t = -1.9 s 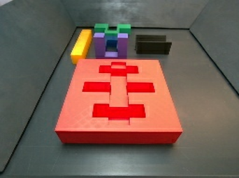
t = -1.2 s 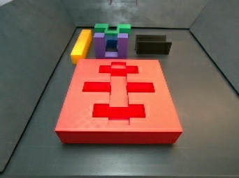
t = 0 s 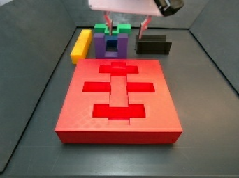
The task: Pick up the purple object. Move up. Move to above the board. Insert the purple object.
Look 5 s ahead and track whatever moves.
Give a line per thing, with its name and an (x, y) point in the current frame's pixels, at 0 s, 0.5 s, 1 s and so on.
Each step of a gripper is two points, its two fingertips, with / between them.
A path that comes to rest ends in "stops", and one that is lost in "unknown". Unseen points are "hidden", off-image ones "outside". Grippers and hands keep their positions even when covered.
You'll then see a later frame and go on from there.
purple U-shaped block: (111, 47) (111, 47) (110, 47) (109, 46) (109, 46) (109, 47) (107, 42) (108, 27) hidden hidden (103, 0)
gripper: (139, 36)/(112, 34) (135, 41)/(108, 39) (133, 46)/(107, 43) (126, 44)/(115, 43) (126, 45)/(114, 44) (127, 46)/(115, 45) (125, 42)/(113, 42) (126, 11)/(112, 11) outside outside outside

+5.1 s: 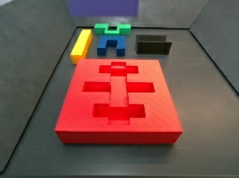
purple U-shaped block: (103, 0) (121, 13) (139, 45) (132, 58) (126, 71) (118, 82) (115, 89) (115, 90) (120, 89) (120, 89) (119, 93)
gripper: outside outside (180, 28)/(150, 30) (182, 46)/(155, 49) (163, 60)/(138, 62) (151, 73)/(127, 74) (147, 82)/(124, 82) (146, 83)/(124, 84) (151, 81)/(129, 82) (153, 81)/(131, 82) (149, 84)/(128, 85)

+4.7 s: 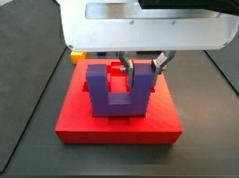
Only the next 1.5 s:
purple U-shaped block: (120, 90) (119, 96) (119, 102) (120, 108)
gripper: (151, 82)/(129, 83) (149, 88)/(128, 88) (148, 99)/(128, 99) (148, 103)/(129, 103)

